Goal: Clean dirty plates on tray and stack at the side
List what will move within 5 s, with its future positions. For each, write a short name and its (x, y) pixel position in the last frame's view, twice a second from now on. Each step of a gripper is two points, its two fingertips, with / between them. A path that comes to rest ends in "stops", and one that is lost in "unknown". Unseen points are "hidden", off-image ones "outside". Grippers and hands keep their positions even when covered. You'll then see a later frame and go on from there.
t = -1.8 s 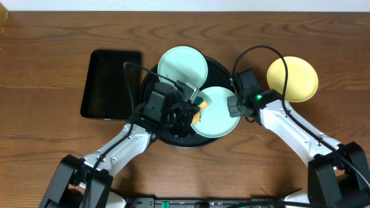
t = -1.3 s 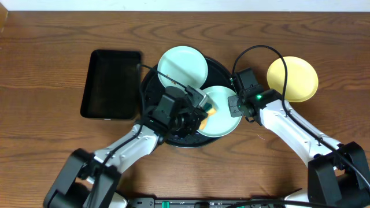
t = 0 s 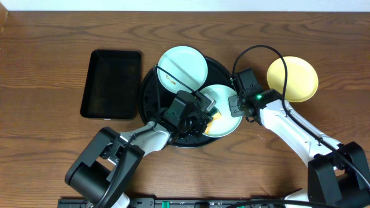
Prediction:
yellow and green sponge: (211, 120) (211, 118) (210, 115) (210, 110) (209, 105) (209, 94) (211, 80) (212, 79) (212, 85) (214, 89) (213, 91)
robot's left gripper: (213, 119)/(214, 120) (213, 116)/(214, 117) (212, 113)/(212, 114) (211, 108)/(212, 109) (209, 104)/(210, 106) (211, 97)/(212, 98) (214, 78)/(215, 80) (213, 81)/(214, 82) (214, 85)/(215, 86) (216, 87)/(217, 88) (214, 90)/(215, 91)

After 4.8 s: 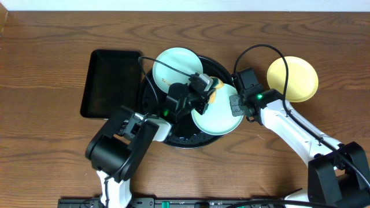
mint green plate: (217, 109) (217, 109) (217, 109) (217, 109) (217, 107) (215, 93) (212, 79) (216, 71) (223, 71) (230, 70) (243, 68)
yellow and green sponge: (214, 90) (212, 92) (213, 95) (204, 96) (205, 84) (176, 86) (146, 89) (136, 91) (142, 93) (147, 95) (151, 97)
robot's left gripper: (216, 89)/(217, 90) (214, 91)/(215, 92) (215, 94)/(216, 95) (206, 95)/(207, 95) (208, 84)/(209, 85) (158, 67)/(159, 67) (133, 84)/(134, 84) (138, 90)/(139, 89) (145, 93)/(145, 92) (155, 96)/(156, 95) (155, 96)/(155, 95)
robot's right gripper: (243, 102)/(243, 102) (243, 102)/(243, 102) (243, 102)/(243, 102) (243, 102)/(243, 102) (243, 99)/(243, 99) (249, 82)/(249, 82) (233, 61)/(233, 61) (228, 63)/(228, 63) (230, 61)/(230, 61) (247, 56)/(247, 56) (266, 58)/(266, 58)

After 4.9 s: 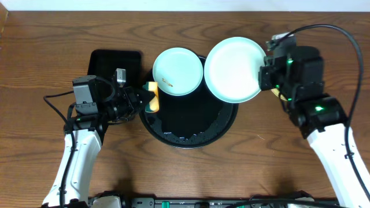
mint green plate: (235, 70) (273, 62) (296, 72) (292, 79) stops
mint green plate: (177, 72) (177, 72) (177, 72) (177, 72) (177, 72) (177, 72) (177, 72) (178, 75) (189, 80) (199, 85) (208, 93)
robot's right gripper: (266, 58)/(266, 58) (306, 59)/(306, 59) (324, 71)/(325, 71) (294, 69)/(314, 73) (222, 58)/(242, 48) (196, 53)/(210, 43) (192, 57)/(203, 49) (193, 59)/(193, 59) (210, 64)/(210, 64) (222, 73)/(222, 73) (233, 86)/(233, 86)

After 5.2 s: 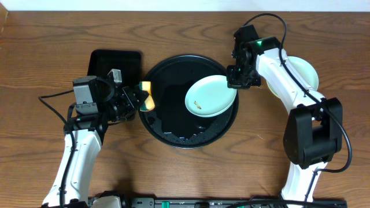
mint green plate: (211, 96) (207, 99) (199, 106) stops
yellow and green sponge: (146, 96) (146, 97) (148, 99) (161, 97) (172, 96) (172, 98) (197, 106) (197, 107) (198, 108) (195, 106) (188, 99)
robot's left gripper: (147, 94)/(148, 93) (147, 95)/(148, 94) (150, 96)/(151, 96) (165, 98)/(166, 98) (169, 92)/(171, 92) (174, 97)/(175, 97) (198, 105)/(199, 106) (201, 112)/(202, 113) (198, 110)/(199, 110) (195, 106)/(196, 107) (185, 99)/(186, 100)
robot's right gripper: (235, 86)/(235, 86) (232, 90)/(232, 90) (224, 100)/(224, 100) (222, 98)/(222, 98) (222, 98)/(222, 98) stops

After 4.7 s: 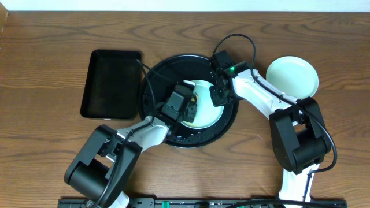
yellow and green sponge: (191, 104) (186, 96) (181, 80) (149, 65) (118, 80) (118, 91) (117, 91) (117, 89) (108, 67) (106, 62) (106, 62)
robot's left gripper: (190, 103)/(191, 103) (184, 97)/(185, 97) (183, 74)/(184, 74) (144, 64)/(145, 64) (116, 78)/(117, 78) (108, 88)/(124, 85) (113, 91)/(119, 90) (115, 90)/(118, 89) (106, 67)/(107, 67) (109, 64)/(110, 64) (104, 64)/(105, 64)
robot's right gripper: (223, 101)/(223, 101) (223, 101)/(223, 101) (223, 101)/(223, 101) (222, 100)/(222, 100) (222, 99)/(222, 99) (222, 99)/(222, 99) (222, 99)/(222, 99) (222, 99)/(222, 99) (221, 94)/(221, 94) stops

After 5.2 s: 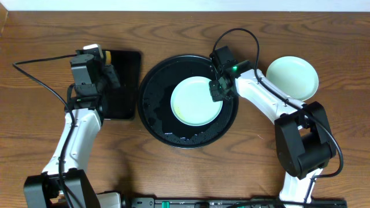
mint green plate: (197, 101) (197, 101) (197, 101) (197, 101) (197, 101) (197, 101) (197, 101) (197, 100) (196, 86) (195, 71) (193, 65)
yellow and green sponge: (106, 62) (106, 55) (143, 71) (186, 96) (196, 104) (191, 104) (179, 89) (166, 71) (137, 73) (112, 81) (116, 87)
robot's left gripper: (106, 64)/(108, 64) (106, 55)/(108, 55) (147, 73)/(148, 73) (191, 98)/(192, 98) (196, 108)/(197, 109) (188, 106)/(190, 106) (179, 94)/(181, 95) (165, 69)/(166, 69) (125, 66)/(126, 66) (112, 83)/(114, 82) (115, 87)/(116, 87)
robot's right gripper: (221, 93)/(221, 93) (221, 93)/(221, 93) (221, 93)/(221, 93) (221, 94)/(221, 94) (222, 95)/(222, 95) (222, 95)/(222, 95) (222, 95)/(222, 95) (222, 95)/(222, 95) (223, 82)/(223, 82) (212, 54)/(212, 54) (204, 54)/(204, 54)

